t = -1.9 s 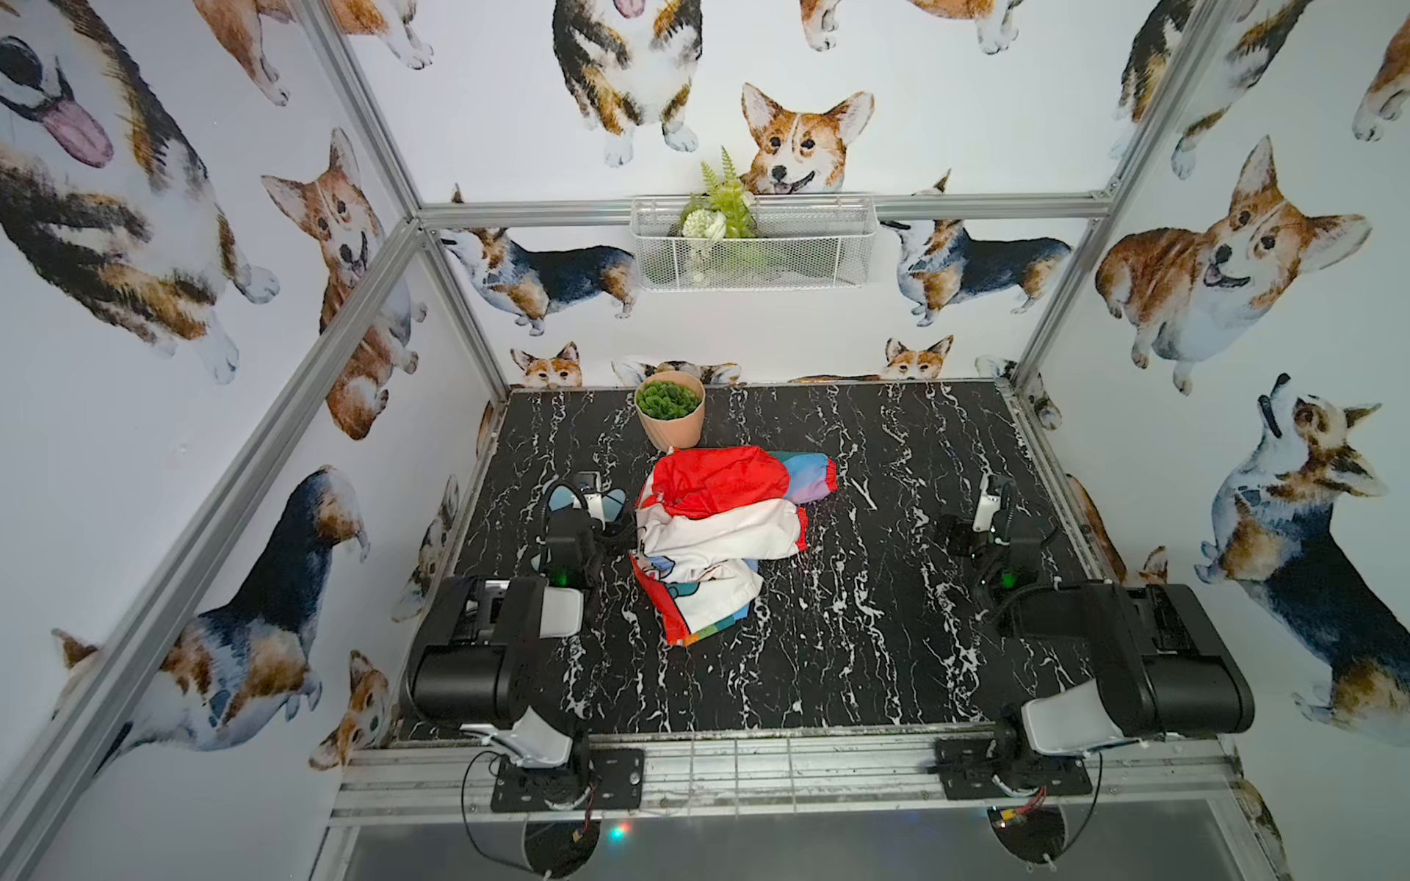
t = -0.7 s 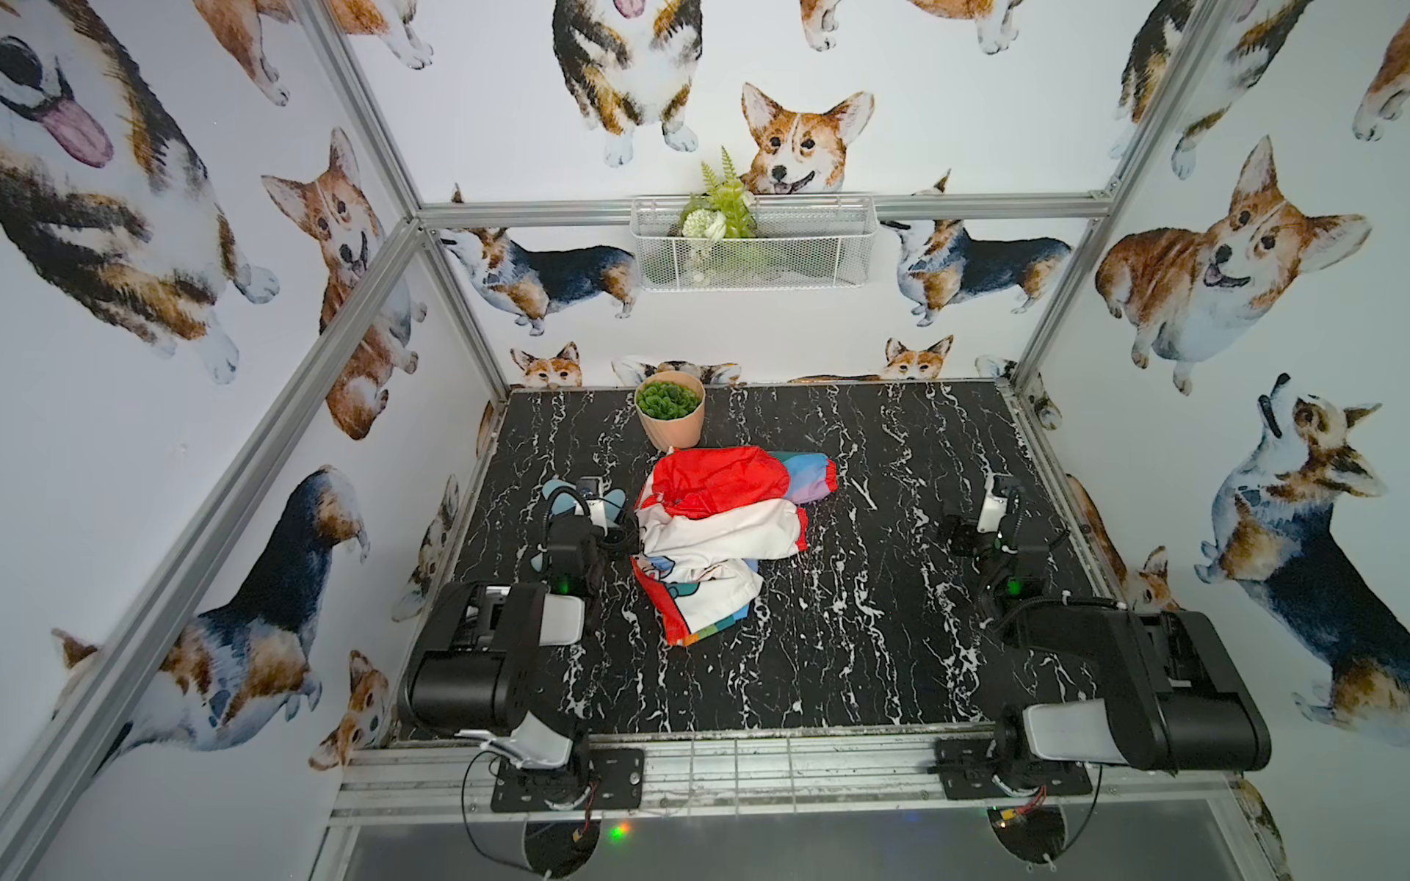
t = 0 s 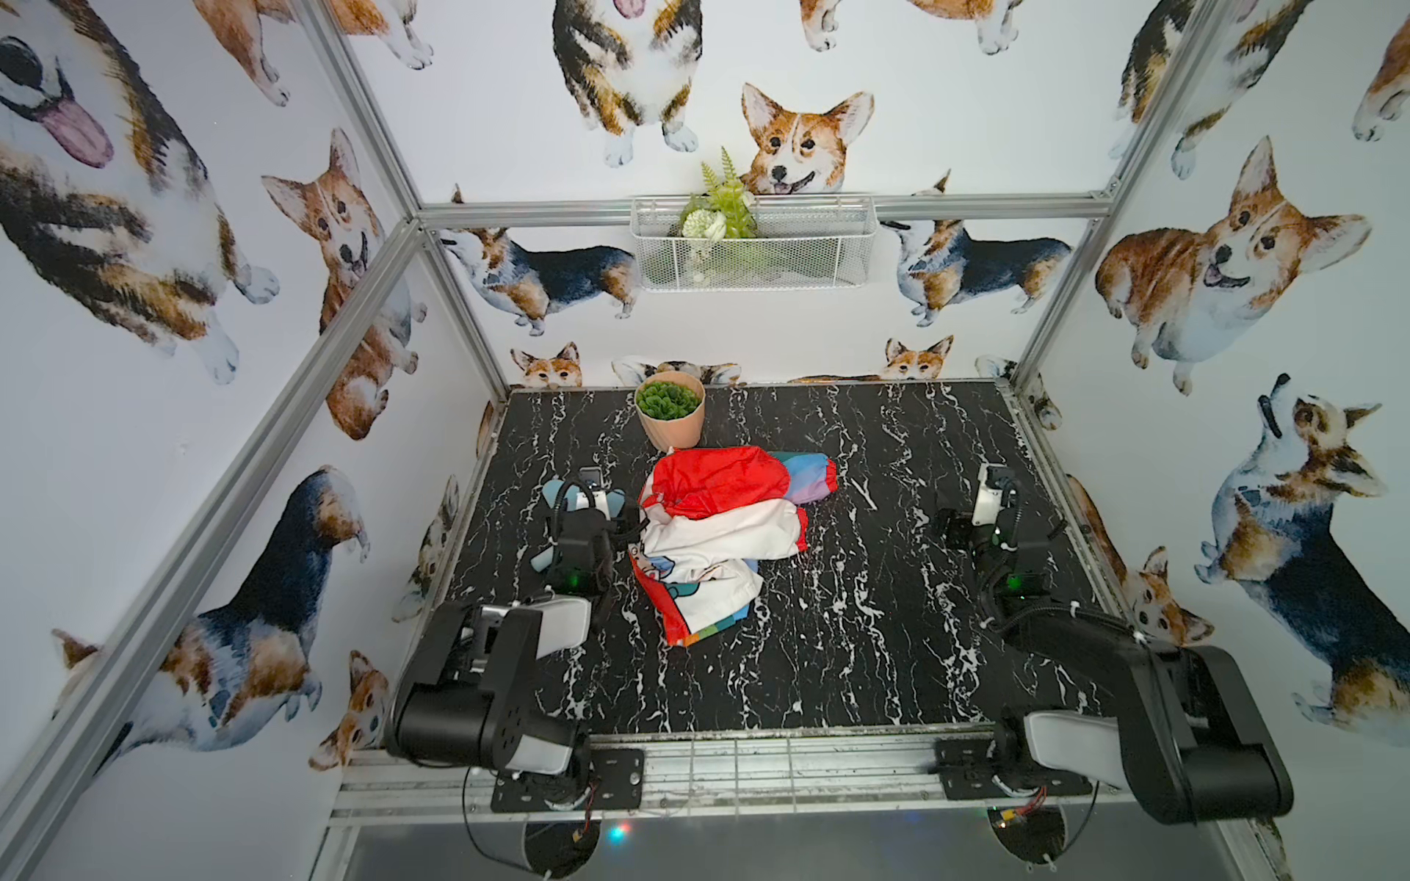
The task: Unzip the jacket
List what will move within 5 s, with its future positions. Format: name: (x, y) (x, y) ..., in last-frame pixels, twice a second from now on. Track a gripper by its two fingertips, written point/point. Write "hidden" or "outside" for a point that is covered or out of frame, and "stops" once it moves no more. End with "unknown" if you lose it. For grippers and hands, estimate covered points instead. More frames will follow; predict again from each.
rainbow and white jacket with red hood: (720, 531) (720, 531) (720, 531) (720, 531) (720, 531) (720, 531) (725, 527) (746, 526) (796, 543) (806, 547) (801, 532)
robot's left gripper: (569, 500)/(624, 497) (552, 502)/(605, 478) (646, 522)/(701, 517) (647, 544)/(700, 538) (622, 555)/(669, 535) (622, 553)/(669, 533) (625, 548)/(671, 528) (618, 532)/(665, 513) (660, 532)/(704, 520) (704, 542)/(738, 533) (729, 514)/(730, 514)
robot's right gripper: (939, 492)/(994, 494) (970, 477)/(1015, 504) (872, 495)/(914, 510) (802, 518)/(834, 523) (772, 480)/(808, 491) (760, 462)/(789, 476) (774, 456)/(776, 457) (813, 436)/(813, 436) (942, 542)/(942, 542) (931, 549)/(931, 549) (929, 504)/(930, 504)

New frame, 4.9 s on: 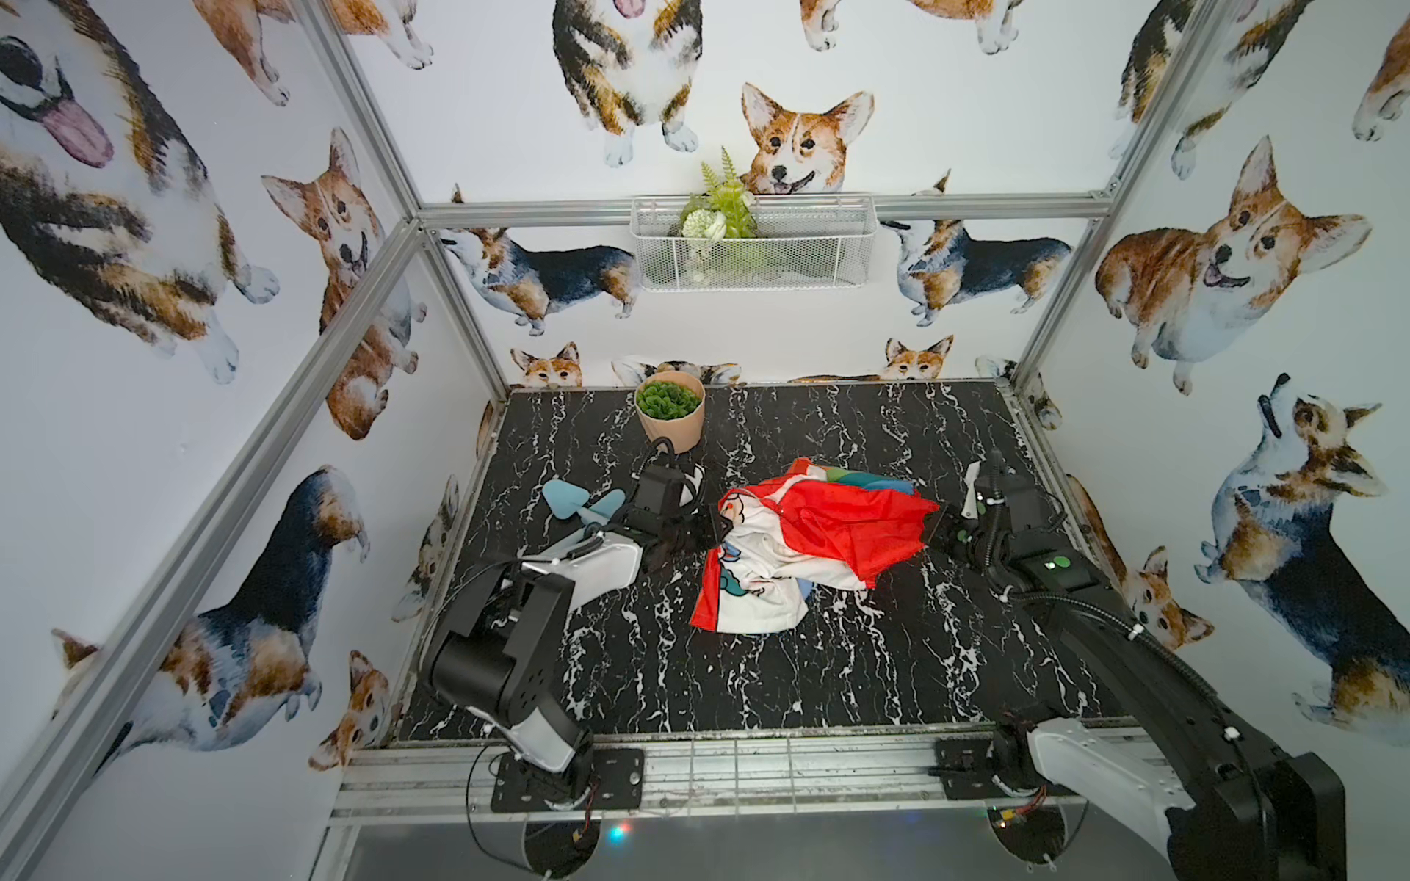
rainbow and white jacket with red hood: (804, 542) (782, 480) (806, 548) (815, 580) (815, 581) (815, 581) (814, 578) (793, 522) (798, 536) (801, 554) (797, 555)
robot's left gripper: (729, 524)/(731, 523) (701, 461)/(703, 461) (723, 511)/(752, 523) (695, 498)/(739, 502) (735, 483)/(769, 480) (741, 492)/(771, 485) (764, 481)/(764, 481) (738, 408)/(739, 408) (809, 523)/(820, 530) (767, 519)/(803, 535) (748, 514)/(779, 516)
robot's right gripper: (927, 517)/(928, 517) (949, 413)/(949, 414) (978, 411)/(978, 411) (960, 505)/(960, 505) (930, 531)/(930, 531) (931, 526)/(932, 526) (932, 522)/(932, 522) (922, 423)/(922, 423) (942, 463)/(942, 464) (925, 502)/(926, 502) (916, 507)/(917, 507)

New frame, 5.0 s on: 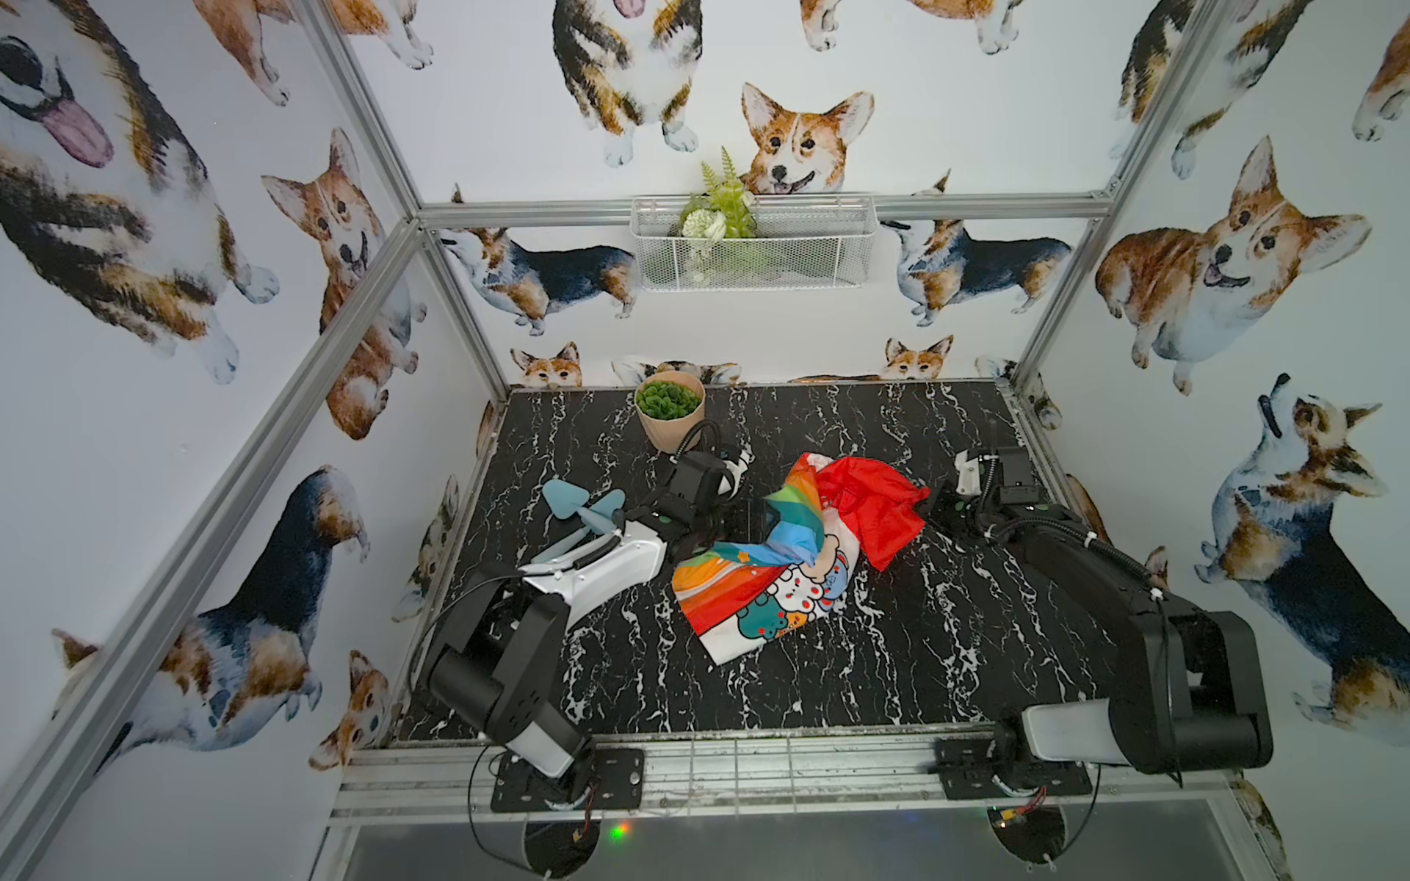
rainbow and white jacket with red hood: (797, 555) (797, 560) (795, 559) (794, 557) (795, 557) (795, 557) (797, 525) (818, 476) (842, 489) (833, 536) (824, 544)
robot's left gripper: (748, 514)/(779, 516) (836, 528)/(853, 532) (809, 490)/(848, 500) (777, 516)/(803, 519) (803, 531)/(825, 535) (814, 530)/(819, 531) (781, 464)/(783, 465) (690, 403)/(692, 403) (727, 440)/(729, 441) (776, 515)/(778, 515) (768, 519)/(785, 523)
robot's right gripper: (916, 507)/(917, 507) (917, 518)/(917, 518) (911, 499)/(911, 499) (907, 502)/(908, 502) (913, 510)/(913, 510) (913, 515)/(913, 515) (938, 464)/(939, 464) (1017, 381)/(1018, 381) (1035, 402)/(1035, 402) (957, 502)/(957, 502) (944, 506)/(945, 506)

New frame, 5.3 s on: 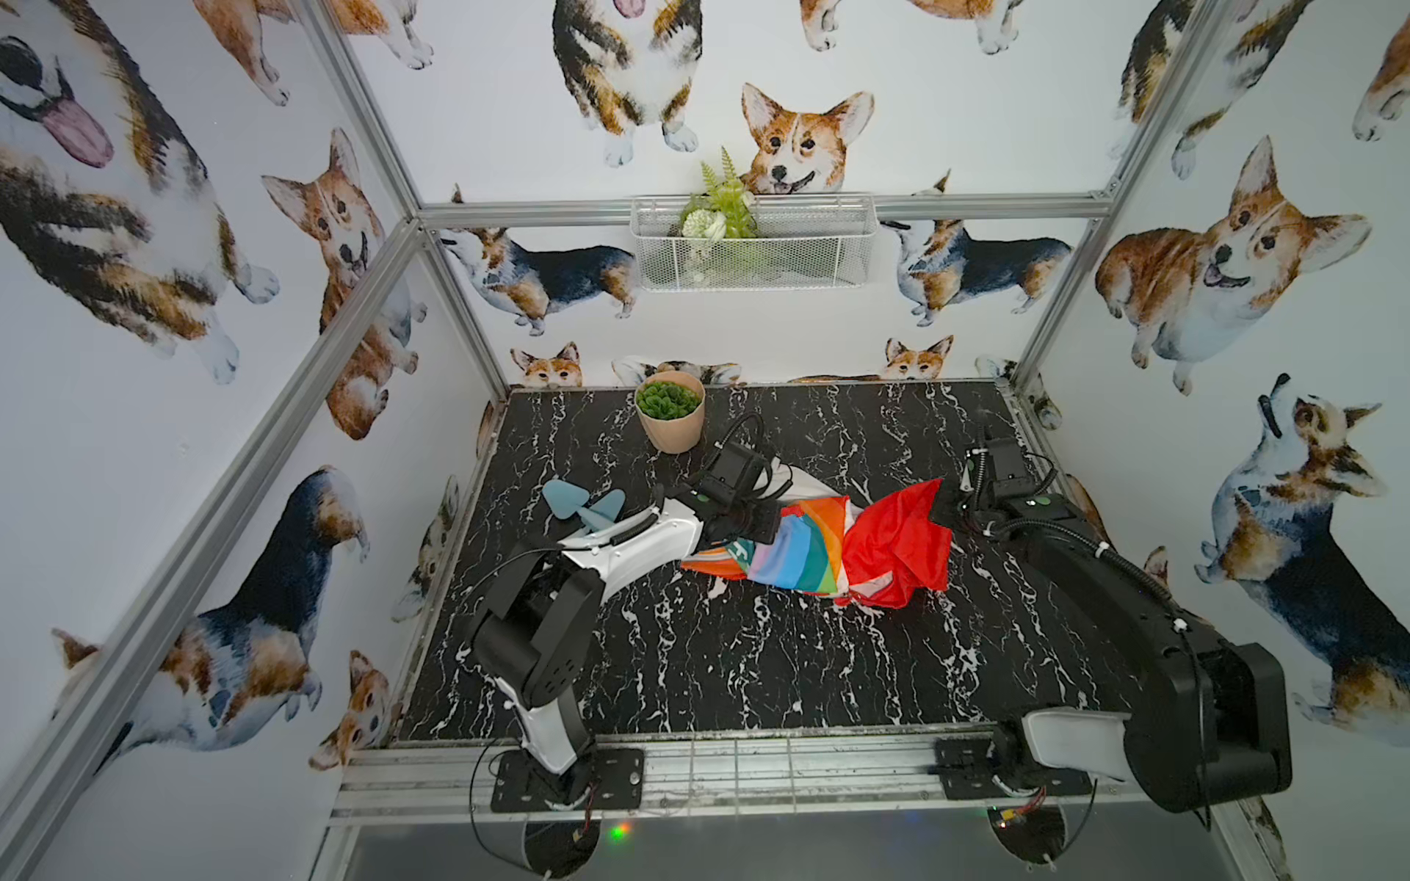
rainbow and white jacket with red hood: (824, 544) (822, 542) (831, 504) (862, 510) (903, 564) (812, 557) stops
robot's left gripper: (769, 517)/(778, 519) (760, 498)/(761, 498) (714, 432)/(716, 432) (631, 417)/(632, 418) (628, 410)/(629, 410) (618, 430)/(656, 419) (643, 466)/(689, 459) (740, 525)/(770, 530) (748, 525)/(777, 529) (744, 528)/(773, 532) (744, 537)/(773, 541)
robot's right gripper: (944, 506)/(944, 506) (943, 506)/(943, 506) (998, 424)/(998, 424) (1175, 410)/(1176, 410) (1219, 394)/(1219, 394) (878, 390)/(893, 394) (904, 456)/(928, 466) (957, 570)/(994, 593) (952, 599)/(984, 631) (958, 592)/(960, 594) (983, 579)/(984, 580)

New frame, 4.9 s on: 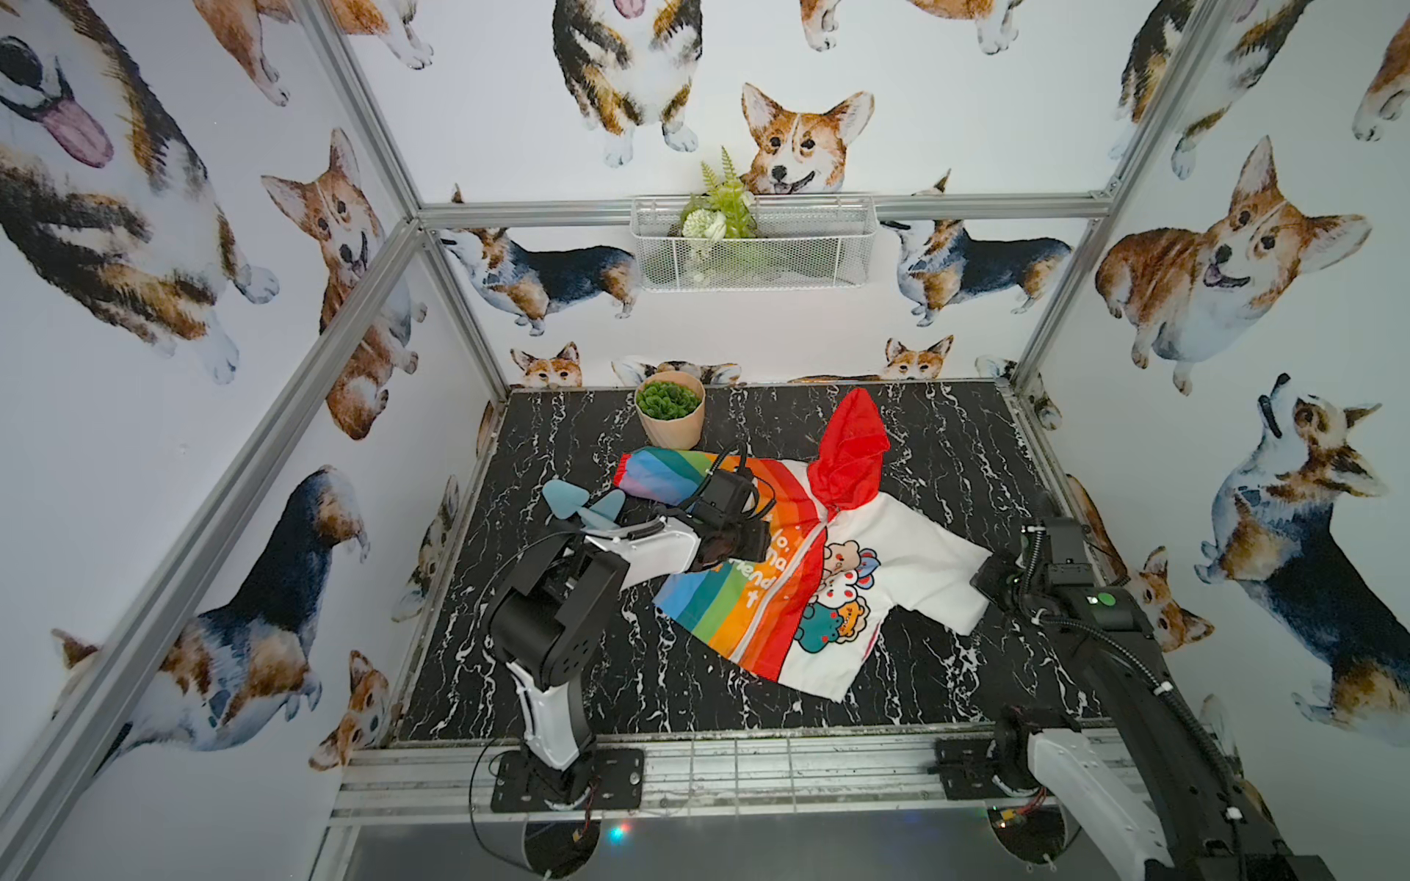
robot's left gripper: (742, 535)/(770, 540) (746, 538)/(774, 543) (744, 537)/(775, 542) (744, 498)/(776, 501) (691, 484)/(722, 480) (668, 487)/(699, 481) (621, 485)/(656, 473) (599, 468)/(629, 458) (616, 473)/(641, 465) (629, 491)/(654, 482) (629, 490)/(652, 483)
robot's right gripper: (986, 577)/(987, 578) (908, 553)/(911, 554) (902, 540)/(931, 553) (945, 570)/(966, 597) (929, 569)/(936, 584) (943, 553)/(943, 554) (1020, 556)/(1020, 556) (1035, 553)/(1035, 553) (1053, 524)/(1053, 524) stops

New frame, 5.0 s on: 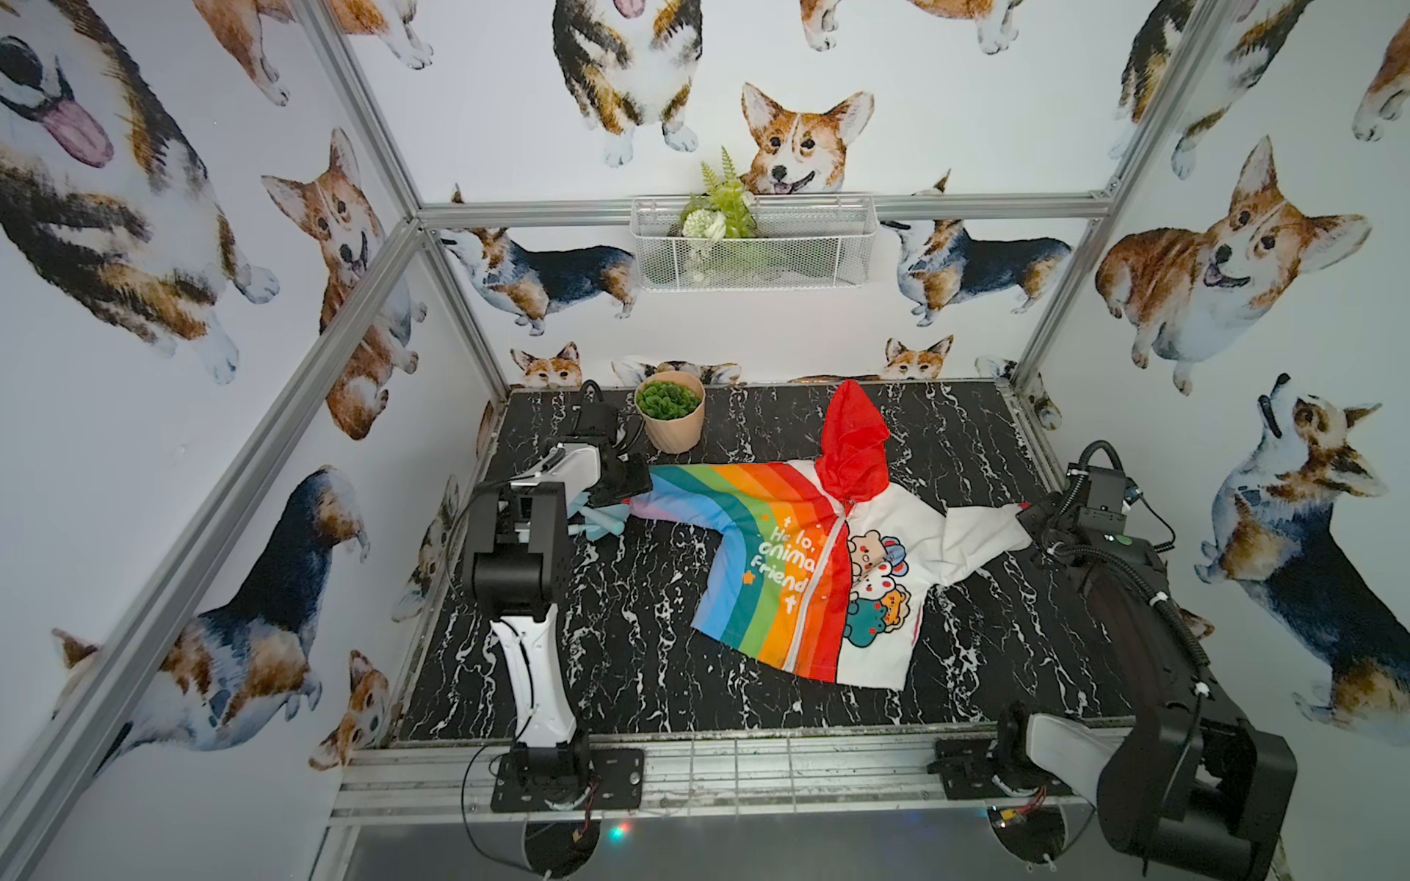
robot's left gripper: (629, 490)/(652, 483) (623, 489)/(647, 482) (642, 478)/(644, 478) (609, 492)/(610, 492) (583, 517)/(584, 517) (545, 512)/(596, 485) (687, 557)/(729, 562) (686, 660)/(724, 661) (714, 659)/(734, 659) (729, 655)/(729, 655) (730, 639)/(730, 639)
robot's right gripper: (1043, 521)/(1043, 521) (1039, 522)/(1039, 523) (1044, 518)/(1044, 518) (1060, 511)/(1060, 512) (1070, 501)/(1070, 501) (1046, 482)/(1088, 527) (922, 560)/(953, 569) (930, 642)/(973, 653) (929, 641)/(965, 657) (920, 643)/(947, 655) (931, 632)/(932, 633)

